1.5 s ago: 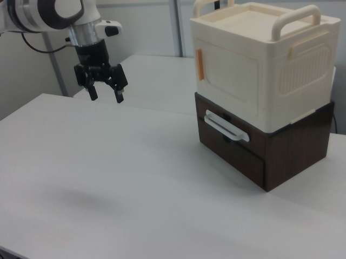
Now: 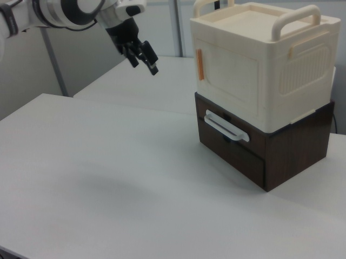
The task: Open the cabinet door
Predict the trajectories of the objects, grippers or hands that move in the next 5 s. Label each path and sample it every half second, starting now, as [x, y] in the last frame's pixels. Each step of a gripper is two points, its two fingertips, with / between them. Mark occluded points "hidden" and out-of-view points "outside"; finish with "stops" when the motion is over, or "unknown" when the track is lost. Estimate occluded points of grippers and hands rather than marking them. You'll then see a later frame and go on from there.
cream cabinet door with orange handle: [227, 76] [227, 76] [227, 76] [227, 76] [227, 76] [227, 76] [227, 76] [219, 83] [210, 91] [207, 96] [208, 99]
gripper: [156, 73]/[138, 66] [188, 67]/[174, 59] [201, 64]/[186, 56] [206, 60]/[191, 52] [204, 62]/[194, 56] [202, 61]/[199, 59] [201, 61]/[198, 60] [173, 83]/[165, 80] [150, 81]/[128, 76] [143, 66]/[121, 61] [165, 100]/[144, 94]

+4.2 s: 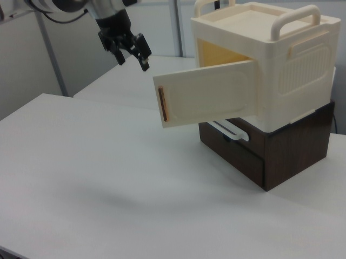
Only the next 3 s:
cream cabinet door with orange handle: [207, 94] [208, 97] [209, 100] stops
gripper: [146, 69]/[124, 64] [154, 83]/[132, 77] [167, 108]/[147, 101] [156, 105]/[135, 100] [125, 95]/[104, 93] [120, 101]/[99, 98] [121, 101]/[99, 99]

